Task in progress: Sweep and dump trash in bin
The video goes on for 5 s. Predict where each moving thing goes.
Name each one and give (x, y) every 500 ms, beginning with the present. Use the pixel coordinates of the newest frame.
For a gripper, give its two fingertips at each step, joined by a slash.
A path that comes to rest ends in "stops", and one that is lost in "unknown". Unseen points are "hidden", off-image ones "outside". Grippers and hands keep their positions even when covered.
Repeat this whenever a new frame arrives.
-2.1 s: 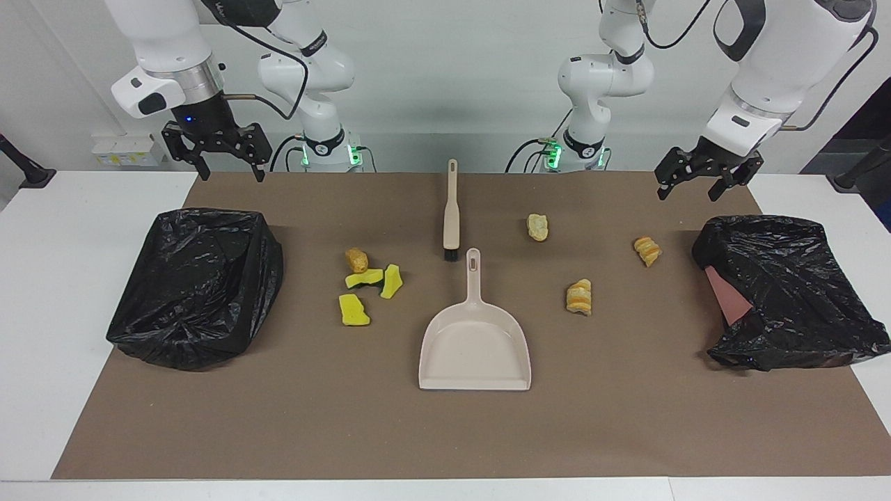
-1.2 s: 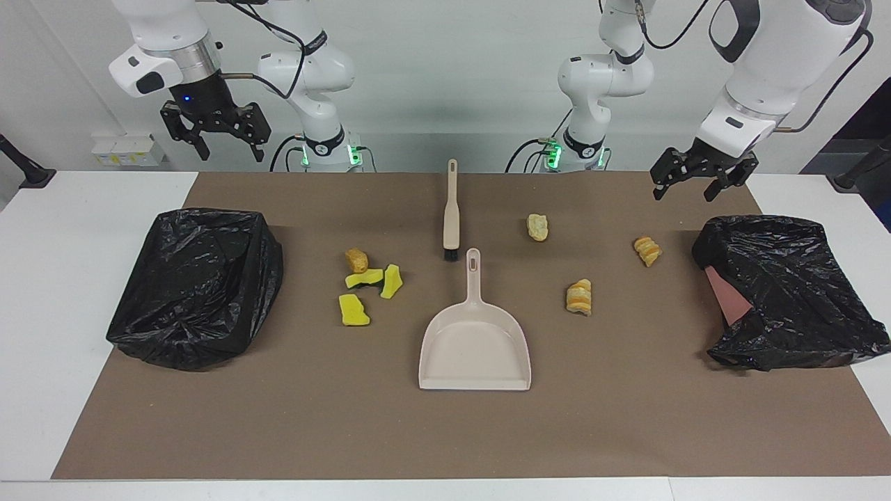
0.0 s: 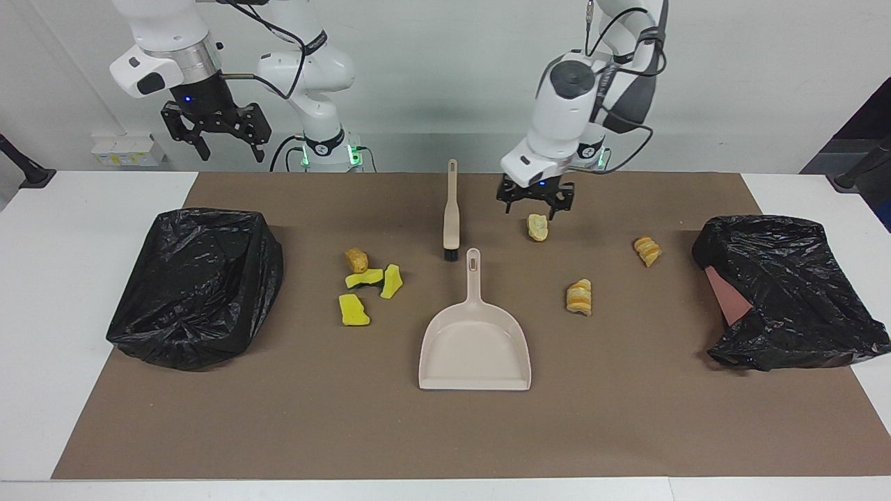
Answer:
beige hand brush: (451, 216) (451, 216) (451, 216) (451, 216) (461, 216) (510, 222) (588, 232) (667, 234) (672, 231) (622, 245) (581, 255)
small croissant: (647, 250) (647, 250) (647, 250) (647, 250) (647, 250) (647, 250) (647, 250) (647, 250) (647, 251) (602, 263) (560, 276)
robot's left gripper: (506, 211)/(545, 217) (451, 200)/(485, 207) (431, 190)/(462, 197) (433, 191)/(464, 198) (452, 194)/(461, 195) (493, 188)/(503, 187) (566, 204)/(576, 200) (639, 211)/(647, 205) (646, 210)/(655, 205) (598, 222)/(606, 220) (551, 229)/(560, 228)
robot's right gripper: (208, 157)/(258, 158) (208, 157)/(258, 158) (208, 157)/(258, 158) (208, 157)/(259, 159) (208, 157)/(259, 159) (208, 157)/(259, 159) (206, 155)/(257, 157) (274, 184)/(323, 185) (394, 239)/(437, 241) (448, 273)/(487, 272) (449, 280)/(486, 279)

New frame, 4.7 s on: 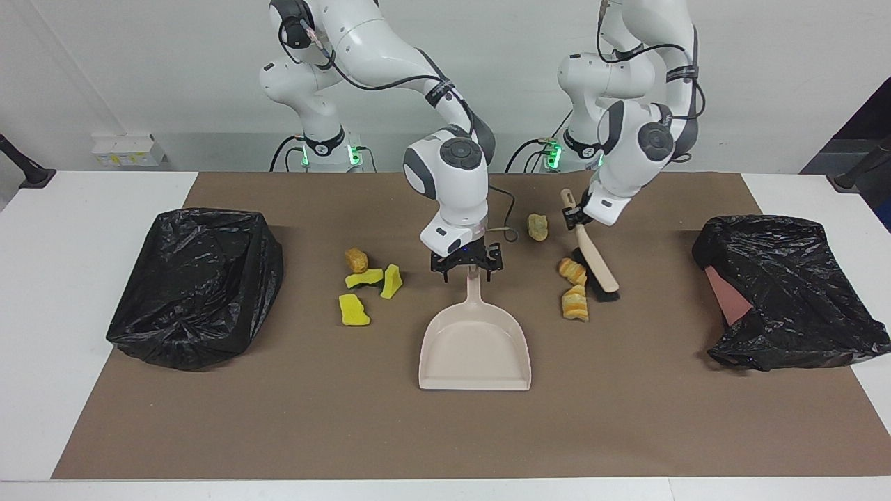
beige hand brush: (593, 255) (573, 255) (549, 226) (528, 204) (527, 212) (553, 242) (569, 258) (603, 286) (601, 306) (555, 286) (543, 265)
beige dustpan: (475, 340) (475, 340) (477, 328) (474, 309) (459, 278) (465, 272) (479, 268) (487, 274) stops
pale bread chunk: (537, 227) (537, 227) (537, 227) (537, 227) (544, 230) (566, 242) (564, 244) (564, 245) (564, 245) hidden (564, 245)
small croissant: (572, 271) (552, 280) (551, 280) (551, 280) (553, 282) (560, 289) (561, 294) (561, 294) (556, 292) (526, 276) (498, 258)
striped bread roll piece: (575, 303) (568, 312) (568, 312) (568, 312) (569, 312) (571, 314) (574, 316) (574, 316) (568, 314) (533, 301) (508, 291)
robot's left gripper: (571, 228)/(579, 226) (552, 228)/(561, 226) (548, 198)/(557, 197) (519, 166)/(529, 167) (522, 182)/(531, 184) (555, 218)/(564, 221) (568, 224)/(578, 227) (595, 256)/(606, 258) (599, 273)/(610, 275) (542, 251)/(552, 252) (521, 239)/(530, 239)
robot's right gripper: (448, 280)/(486, 279) (451, 281)/(483, 280) (459, 285)/(472, 282) (421, 260)/(431, 252) (397, 258)/(402, 248) (410, 252)/(414, 242) (428, 245)/(432, 235) (433, 253)/(438, 243) stops

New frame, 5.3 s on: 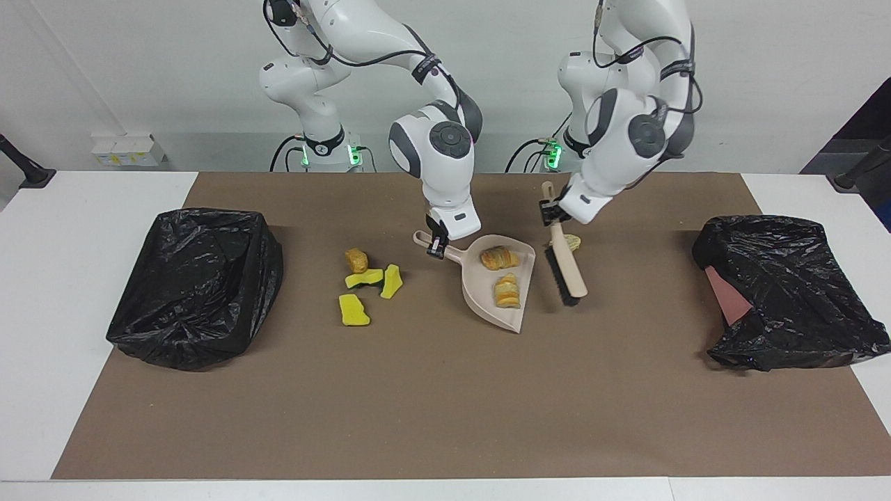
beige hand brush: (565, 255) (602, 233) (579, 228) (537, 236) (531, 245) (549, 250) (523, 236) (504, 225) stops
beige dustpan: (491, 278) (494, 271) (494, 271) (491, 272) (484, 272) (468, 273) (406, 272) (296, 262) (191, 241) (148, 224) (134, 220)
pale bread chunk: (564, 245) (564, 245) (554, 248) (522, 259) (505, 264) (494, 266) (435, 267) (329, 258) (231, 239) (204, 233) (213, 248)
small croissant: (498, 257) (497, 252) (497, 251) (491, 252) (482, 253) (470, 253) (415, 249) (314, 240) (217, 222) (189, 217) (200, 231)
striped bread roll piece: (508, 291) (512, 283) (512, 281) (506, 284) (493, 289) (478, 291) (410, 290) (295, 280) (195, 260) (174, 255) (197, 274)
robot's left gripper: (547, 224)/(556, 223) (580, 205)/(589, 202) (560, 201)/(569, 199) (503, 213)/(512, 212) (502, 219)/(511, 218) (531, 225)/(540, 224) (501, 208)/(510, 206) (487, 200)/(496, 199) (487, 203)/(496, 202) (482, 209)/(509, 205) (526, 231)/(559, 226)
robot's right gripper: (439, 257)/(443, 247) (441, 261)/(443, 250) (441, 260)/(442, 250) (437, 261)/(439, 250) (428, 263)/(431, 252) (416, 259)/(419, 248) (359, 246)/(365, 235) (226, 228)/(237, 217) (99, 198)/(112, 188) (69, 198)/(76, 186) (58, 195)/(62, 181)

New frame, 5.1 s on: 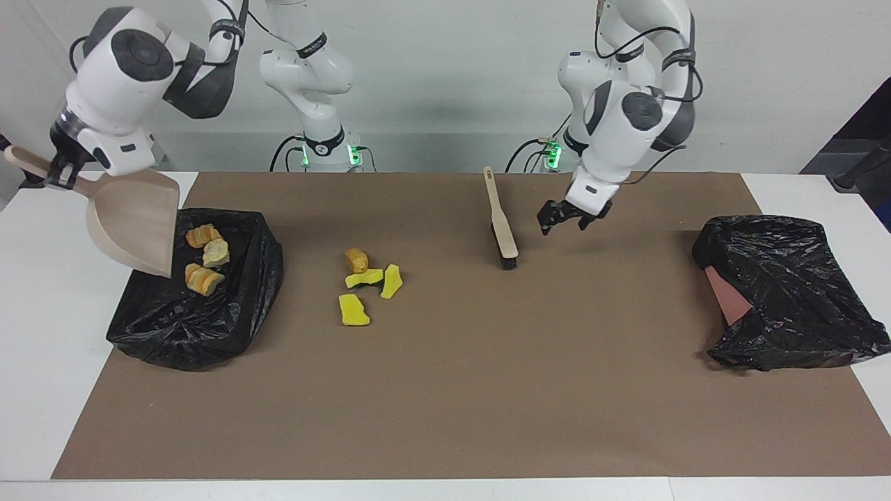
beige hand brush: (501, 225) (501, 225) (501, 225) (501, 225) hidden hidden (501, 225) (501, 225) (500, 225) (496, 223) (463, 227)
beige dustpan: (129, 218) (198, 206) (315, 251) (411, 306) (491, 347) (507, 354) (511, 356) stops
robot's left gripper: (544, 233)/(578, 228) (601, 226)/(639, 225) (639, 214)/(682, 213) (649, 212)/(696, 213) (648, 213)/(695, 214) (648, 213)/(695, 214) (645, 218)/(692, 220) (597, 257)/(641, 256) (527, 284)/(568, 283) (491, 292)/(530, 291) (496, 298)/(510, 297)
robot's right gripper: (49, 184)/(54, 170) (123, 142)/(136, 134) (276, 180)/(292, 177) (394, 238)/(408, 237) (481, 282)/(495, 282) (495, 296)/(510, 296) (482, 249)/(521, 245) (473, 192)/(506, 186) (470, 194)/(499, 187) (481, 194)/(490, 192) (455, 193)/(465, 192)

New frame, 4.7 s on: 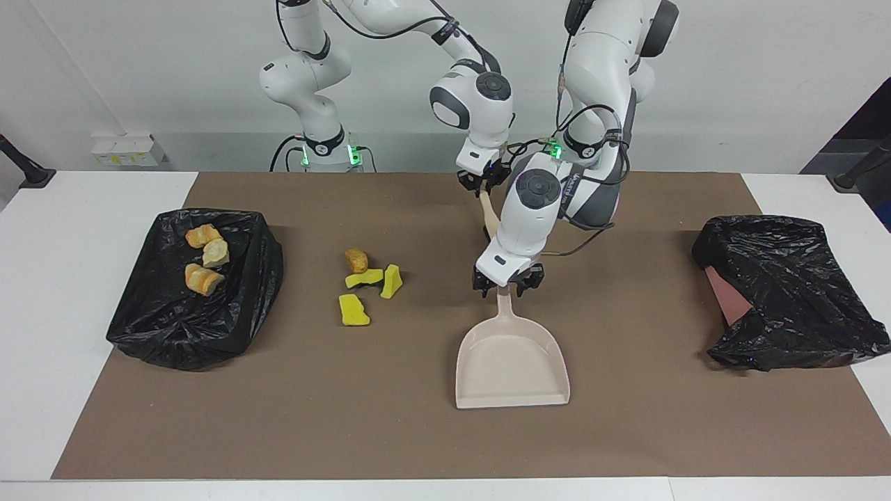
beige hand brush: (491, 223) (428, 233) (346, 245) (322, 255) (356, 254) (388, 251) (384, 251) (373, 249) (410, 245) (440, 240) (388, 254)
beige dustpan: (511, 356) (524, 355) (542, 354) (558, 323) (543, 299) (517, 289) (497, 277) (489, 267) (480, 265) stops
brown nugget: (356, 260) (356, 260) (356, 260) (357, 260) (375, 257) (405, 253) (407, 255) (409, 254) (431, 251) (480, 246) (474, 247)
large yellow sponge piece: (354, 310) (354, 310) (354, 310) (354, 310) (360, 311) (369, 312) (369, 312) (372, 308) (385, 294) stops
narrow yellow-green sponge piece: (363, 278) (363, 278) (363, 278) (364, 278) (382, 274) (415, 267) (420, 265) (421, 264) (435, 264) (481, 270) (485, 287)
small yellow-green sponge piece: (391, 281) (391, 281) (391, 281) (391, 281) (406, 279) (433, 273) (439, 268) (440, 265) (449, 263) (493, 265) (493, 269)
robot's left gripper: (484, 295)/(518, 294) (499, 299)/(511, 298) (524, 287)/(537, 286) (560, 252)/(574, 254) (558, 242)/(570, 246) (553, 244)/(562, 252) (554, 250)/(559, 261) (542, 247)/(546, 258) (532, 245)/(535, 255) stops
robot's right gripper: (477, 195)/(486, 194) (424, 189)/(434, 189) (345, 203)/(355, 204) (315, 213)/(325, 213) (348, 213)/(358, 213) (381, 212)/(391, 211) (376, 209)/(387, 209) (368, 207)/(378, 207) (404, 207)/(414, 206) (439, 195)/(449, 193) (369, 208)/(379, 207)

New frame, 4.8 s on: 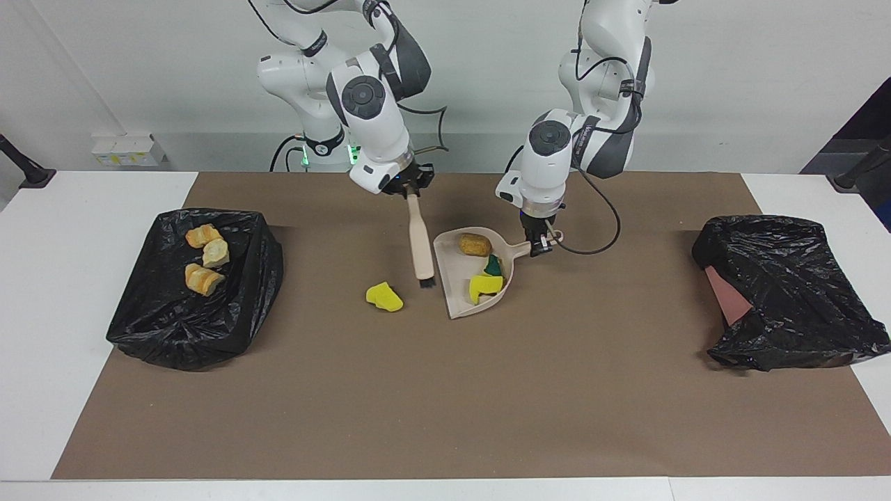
beige hand brush: (419, 239) (348, 273) (389, 271) (422, 257) (440, 240) (445, 220) stops
beige dustpan: (476, 269) (476, 270) (476, 271) (479, 273) (491, 276) (521, 283) (558, 288) (635, 287) (719, 278) (784, 272) (828, 271)
brown nugget: (475, 245) (473, 250) (473, 252) (474, 253) (486, 255) (514, 261) (551, 264) (626, 262) (707, 253) (764, 247) (786, 249)
large yellow sponge piece: (384, 296) (384, 296) (420, 295) (447, 284) (473, 278) (502, 284) (540, 289) (616, 287) (699, 278) (759, 273) (793, 276)
narrow yellow-green sponge piece: (484, 287) (486, 288) (487, 289) (490, 290) (505, 294) (537, 302) (577, 309) (655, 309) (741, 298) (806, 291) (842, 291)
small yellow-green sponge piece: (493, 269) (493, 270) (494, 270) (497, 272) (510, 275) (539, 282) (577, 288) (652, 287) (736, 278) (802, 270) (840, 269)
robot's left gripper: (530, 246)/(534, 256) (530, 247)/(534, 257) (529, 247)/(534, 257) (529, 248)/(534, 258) (538, 252)/(544, 262) (571, 263)/(577, 273) (618, 266)/(625, 276) (695, 269)/(703, 281) (781, 255)/(791, 266) (866, 239)/(877, 250) outside
robot's right gripper: (406, 196)/(417, 194) (324, 228)/(335, 227) (370, 229)/(380, 226) (435, 209)/(444, 205) (407, 193)/(418, 192) (410, 165)/(420, 165) (445, 176)/(454, 176) (443, 184)/(454, 184) (431, 188)/(465, 186) (393, 200)/(433, 198) (298, 210)/(345, 206)

